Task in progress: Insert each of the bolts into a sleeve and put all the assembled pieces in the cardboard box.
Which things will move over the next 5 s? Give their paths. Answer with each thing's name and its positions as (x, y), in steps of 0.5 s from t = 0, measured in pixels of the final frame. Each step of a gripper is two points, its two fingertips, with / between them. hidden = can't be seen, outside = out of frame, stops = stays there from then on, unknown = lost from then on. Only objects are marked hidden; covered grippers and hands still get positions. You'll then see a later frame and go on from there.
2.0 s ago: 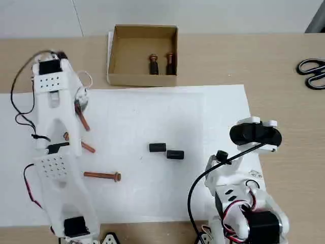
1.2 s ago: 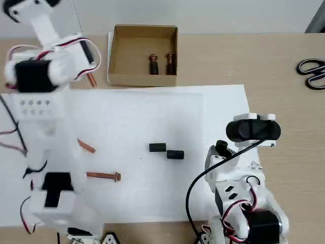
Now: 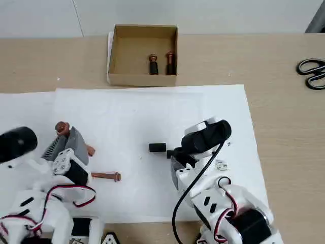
copper bolt: (76, 139) (97, 143) (111, 148) (115, 150) (117, 152) (119, 154) (121, 154) (123, 162) (126, 167) (129, 168) (132, 169)
black sleeve: (180, 155) (152, 161) (145, 168) (141, 169) (137, 169) (134, 168) (133, 172) stops
left gripper: (64, 132)/(73, 127) (85, 136)/(95, 131) (100, 140)/(110, 136) (105, 142)/(115, 138) (107, 143)/(117, 140) (109, 145)/(120, 141) (112, 146)/(123, 143) (117, 155)/(128, 153) (120, 161)/(132, 160) (124, 162)/(136, 163) (124, 163)/(142, 169)
right gripper: (172, 157)/(186, 152) (144, 164)/(158, 158) (137, 171)/(150, 164) (133, 173)/(146, 164) (129, 172)/(142, 163) (126, 172)/(139, 161) (125, 176)/(139, 163) stops

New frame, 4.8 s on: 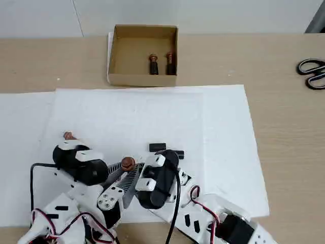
copper bolt: (131, 169) (131, 169) (132, 170) (139, 165) (148, 154) (167, 124) (179, 82) (173, 56) (162, 46) (158, 42) (156, 38)
black sleeve: (134, 172) (134, 172) (134, 172) (139, 166) (148, 155) (168, 126) (180, 87) (173, 61) (162, 48) (158, 44) (156, 39)
left gripper: (125, 163)/(138, 164) (123, 162)/(142, 171) (123, 159)/(144, 167) (115, 152)/(132, 156) (102, 142)/(111, 144) (86, 137)/(90, 137) (79, 137)/(83, 137) (80, 140)/(85, 139) stops
right gripper: (127, 177)/(140, 164) (128, 177)/(140, 164) (128, 178)/(140, 164) (133, 171)/(146, 158) (141, 159)/(154, 148) (159, 128)/(174, 121) (171, 89)/(186, 85) (165, 64)/(179, 61) (155, 51)/(168, 49) (151, 47)/(164, 44) (150, 38)/(163, 37)

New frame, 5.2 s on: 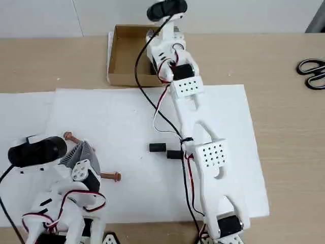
copper bolt: (156, 37) hidden hidden hidden (162, 58) stops
black sleeve: (156, 37) hidden hidden hidden (162, 53) stops
right gripper: (149, 34)/(164, 34) (152, 42)/(166, 42) (155, 51)/(168, 51) (154, 57)/(170, 54) (156, 87)/(168, 79) (159, 124)/(165, 111) (161, 142)/(164, 126) (160, 147)/(161, 131) (159, 150)/(159, 135) (158, 152)/(159, 138) (157, 154)/(158, 141)

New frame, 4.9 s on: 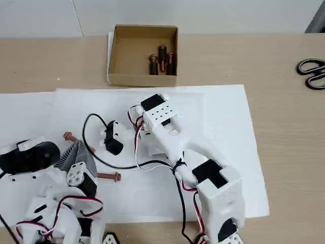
left gripper: (76, 141)/(80, 140) (76, 141)/(80, 140) (76, 138)/(80, 137) (73, 133)/(77, 133) (66, 140)/(70, 140) (60, 142)/(64, 142) (55, 137)/(63, 135) (54, 135)/(64, 132) (56, 137)/(67, 133) (58, 139)/(70, 134) (59, 140)/(72, 135)
right gripper: (157, 154)/(158, 140) (157, 151)/(158, 141) (158, 146)/(159, 136) (164, 135)/(168, 126) (174, 128)/(184, 122) (197, 146)/(208, 143) (204, 151)/(216, 148) (209, 153)/(221, 152) (208, 154)/(220, 152) stops

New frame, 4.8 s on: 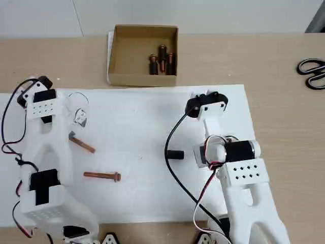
copper bolt: (79, 142) (79, 142) (79, 142) (80, 142) (80, 139) (84, 125) (96, 101) (81, 100) (82, 108) (96, 119) (111, 131)
black sleeve: hidden hidden hidden hidden hidden hidden (205, 132) (194, 141) (182, 150) (166, 157) (151, 163)
left gripper: (59, 140)/(72, 135) (59, 141)/(73, 136) (62, 144)/(73, 138) (70, 144)/(81, 138) (71, 139)/(79, 136) (75, 122)/(82, 120) (87, 95)/(94, 91) (69, 90)/(77, 86) (70, 98)/(79, 94) (86, 111)/(96, 107) (103, 125)/(112, 120)
right gripper: (207, 155)/(219, 153) (207, 155)/(219, 153) (207, 155)/(219, 153) (207, 155)/(219, 153) (207, 155)/(219, 153) (205, 149)/(217, 147) (198, 136)/(212, 132) (186, 143)/(200, 140) (173, 152)/(188, 147) (158, 159)/(172, 153) (143, 167)/(156, 159)

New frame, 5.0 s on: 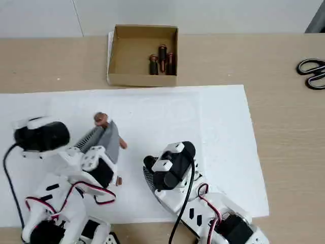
copper bolt: (111, 131) (122, 139) (131, 146) (135, 152) (138, 158) (141, 161) (148, 162) (149, 161) (166, 150) (183, 139) (189, 101)
black sleeve: (151, 163) (147, 165) (144, 166) (145, 166) (145, 166) (145, 166) (149, 164) (150, 163) (166, 153) (183, 142) (189, 105)
left gripper: (103, 125)/(112, 120) (114, 132)/(124, 128) (123, 139)/(133, 136) (128, 146)/(139, 145) (132, 152)/(143, 152) (134, 158)/(145, 159) (137, 158)/(155, 165) (118, 143)/(134, 144) (92, 142)/(103, 143) (66, 142)/(72, 141) (61, 141)/(66, 140)
right gripper: (143, 167)/(156, 159) (139, 169)/(153, 159) (137, 170)/(150, 159) (137, 171)/(151, 159) (138, 171)/(151, 159) (138, 171)/(151, 159) (142, 168)/(155, 155) (142, 166)/(156, 154) (158, 153)/(173, 146) (174, 141)/(190, 138) (179, 106)/(196, 104)

